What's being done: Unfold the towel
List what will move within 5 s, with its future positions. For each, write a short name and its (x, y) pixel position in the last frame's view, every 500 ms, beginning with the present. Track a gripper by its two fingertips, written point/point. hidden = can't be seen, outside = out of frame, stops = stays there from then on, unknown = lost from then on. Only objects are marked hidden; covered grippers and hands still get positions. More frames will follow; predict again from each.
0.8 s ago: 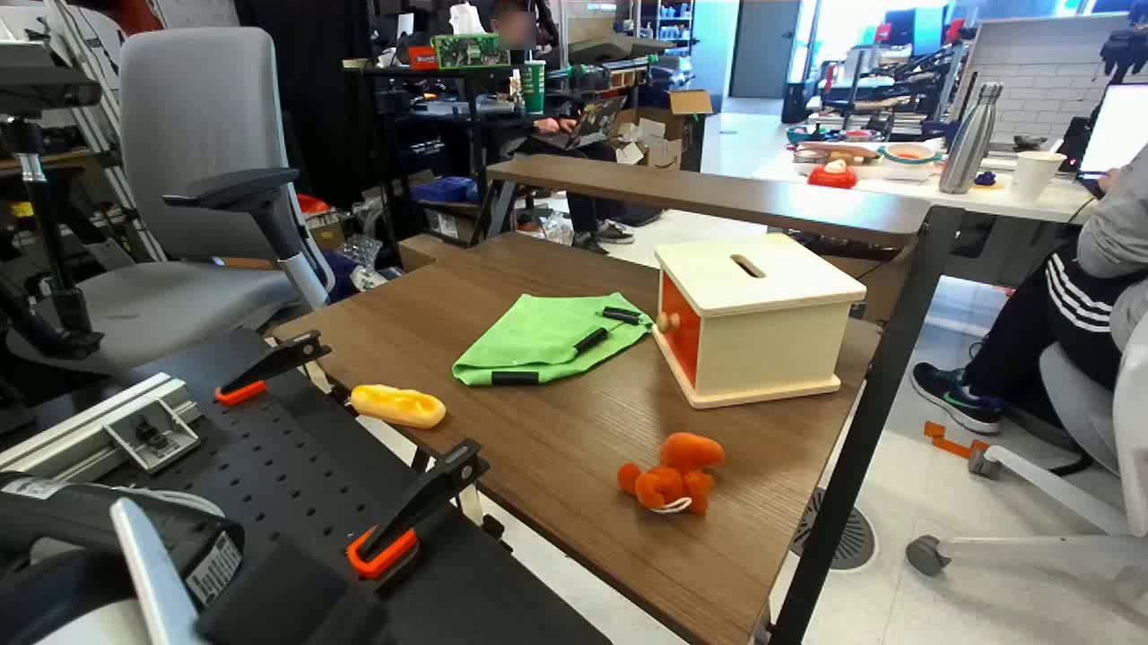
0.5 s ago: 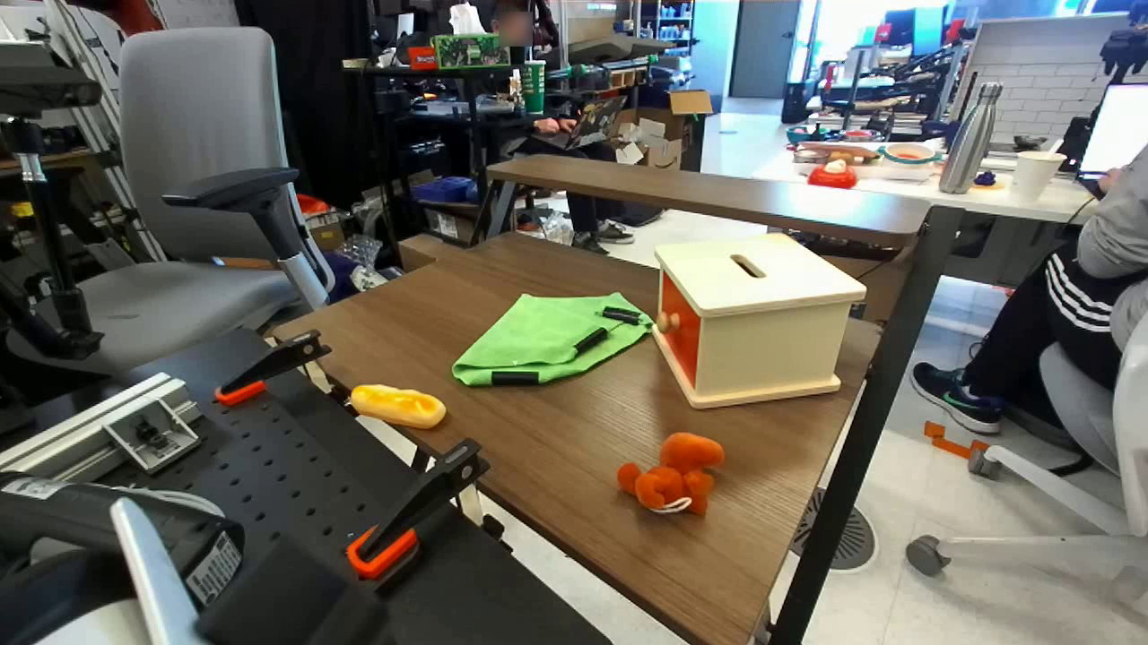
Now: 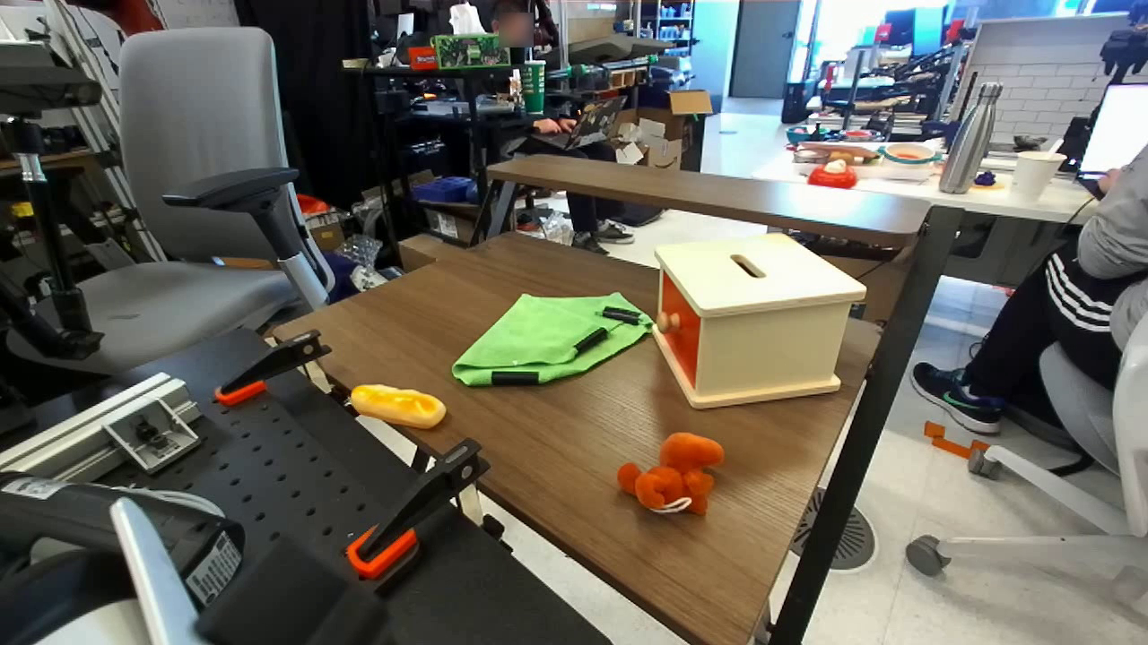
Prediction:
gripper: outside (431, 59)/(400, 63) (535, 196)/(493, 174) (567, 260)/(528, 230) (592, 297)/(553, 265) (599, 333)/(561, 299) (601, 354)/(565, 320) (603, 359)/(575, 332) (596, 353)/(590, 347) (603, 348)/(602, 346) (594, 302)/(593, 301)

